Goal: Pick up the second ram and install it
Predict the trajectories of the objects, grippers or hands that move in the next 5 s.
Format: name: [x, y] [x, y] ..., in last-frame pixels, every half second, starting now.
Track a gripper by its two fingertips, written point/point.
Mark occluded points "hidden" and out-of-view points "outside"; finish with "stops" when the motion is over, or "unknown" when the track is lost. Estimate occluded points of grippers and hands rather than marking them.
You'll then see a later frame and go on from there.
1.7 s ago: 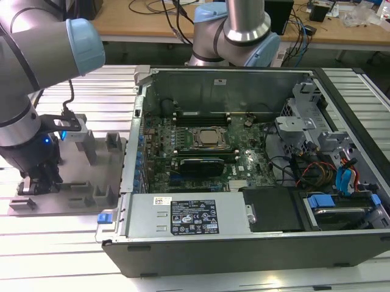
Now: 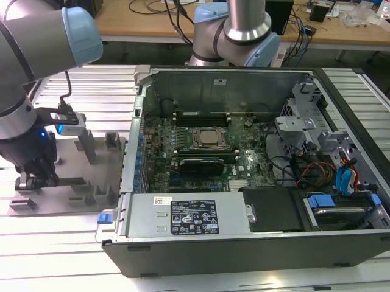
green RAM stick: [50, 183] [48, 180] [45, 176] [42, 171] [38, 166] [34, 160] [28, 153] [23, 145] [20, 141] [14, 132] [8, 124]
gripper: [49, 187]/[48, 188] [47, 184]/[46, 185] [44, 180]/[44, 181] [41, 176]/[41, 177] [37, 169]/[37, 170] [33, 163]/[33, 164] [29, 157]/[29, 157] [24, 149]/[24, 149] [21, 143]/[20, 144] [16, 135]/[15, 136] [10, 127]/[10, 128]

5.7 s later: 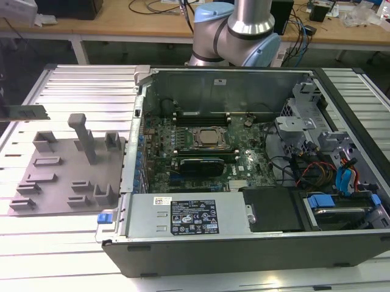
green RAM stick: [1, 114] [0, 110] [8, 109] [19, 109] [32, 109] [45, 109] [58, 109] [72, 109] [85, 109] [99, 108] [113, 108]
gripper: [3, 115]/[3, 116] outside [4, 110]/[3, 110] [22, 110]/[22, 111] [37, 110]/[36, 111] [51, 110]/[50, 111] [63, 110]/[63, 111] [76, 110]/[76, 111] [89, 110]/[89, 110] [101, 110]/[101, 110] [114, 110]/[114, 110]

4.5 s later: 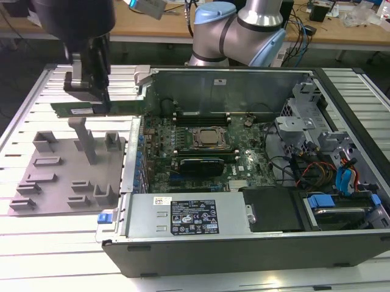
green RAM stick: [99, 108] [113, 108] [127, 108] [141, 108] [152, 108] [166, 108] [180, 108] [188, 108] [190, 108] [200, 105] [211, 102]
gripper: [101, 110]/[101, 110] [114, 110]/[114, 110] [128, 110]/[128, 110] [145, 110]/[145, 110] [156, 110]/[156, 110] [171, 110]/[171, 110] [183, 110]/[183, 110] [191, 109]/[191, 110] [192, 110]/[192, 110] [201, 107]/[201, 107] [212, 104]/[212, 104]

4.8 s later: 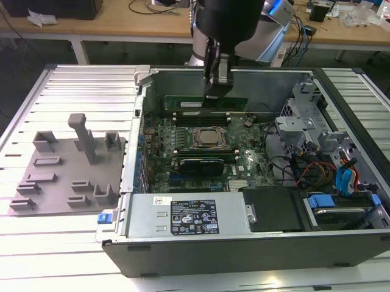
green RAM stick: [206, 103] [219, 102] [229, 104] [235, 108] [234, 114] [233, 119] [232, 124] [231, 126] [231, 128] [230, 130] [230, 131]
gripper: [208, 105]/[208, 105] [220, 103]/[220, 103] [230, 106]/[230, 106] [236, 110]/[236, 111] [234, 116]/[234, 117] [233, 122]/[233, 122] [232, 125]/[232, 126] [232, 128]/[232, 129] [231, 131]/[231, 131] [231, 132]/[231, 133] [231, 134]/[231, 134]

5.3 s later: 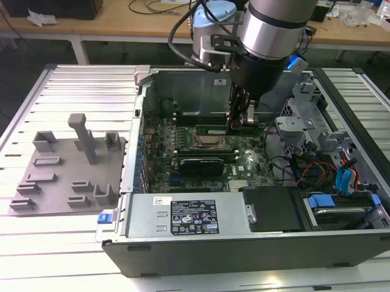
green RAM stick: [230, 131] [229, 127] [229, 125] [229, 125] [228, 125] [227, 125] [227, 125] [226, 127] [225, 128] [225, 127] [224, 124]
gripper: [231, 134]/[231, 134] [229, 129]/[229, 129] [229, 128]/[229, 128] [229, 128]/[229, 128] [229, 127]/[229, 128] [228, 128]/[228, 128] [228, 128]/[228, 129] [227, 129]/[228, 130] [226, 130]/[226, 131] [225, 130]/[225, 130] [224, 128]/[224, 128]

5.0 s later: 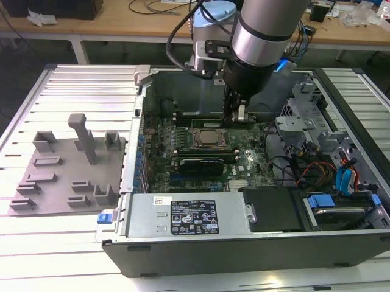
green RAM stick: [224, 124] [221, 126] [219, 127] [218, 129] [216, 131] [215, 134] [213, 136] [211, 139] [210, 142] [209, 146] [209, 148]
gripper: [224, 128]/[224, 128] [222, 129]/[222, 130] [220, 130]/[220, 131] [218, 132]/[218, 133] [215, 135]/[215, 135] [214, 136]/[214, 137] [213, 139]/[213, 139] [211, 142]/[211, 142] [210, 145]/[210, 146] [209, 149]/[209, 150] [208, 152]/[208, 152]

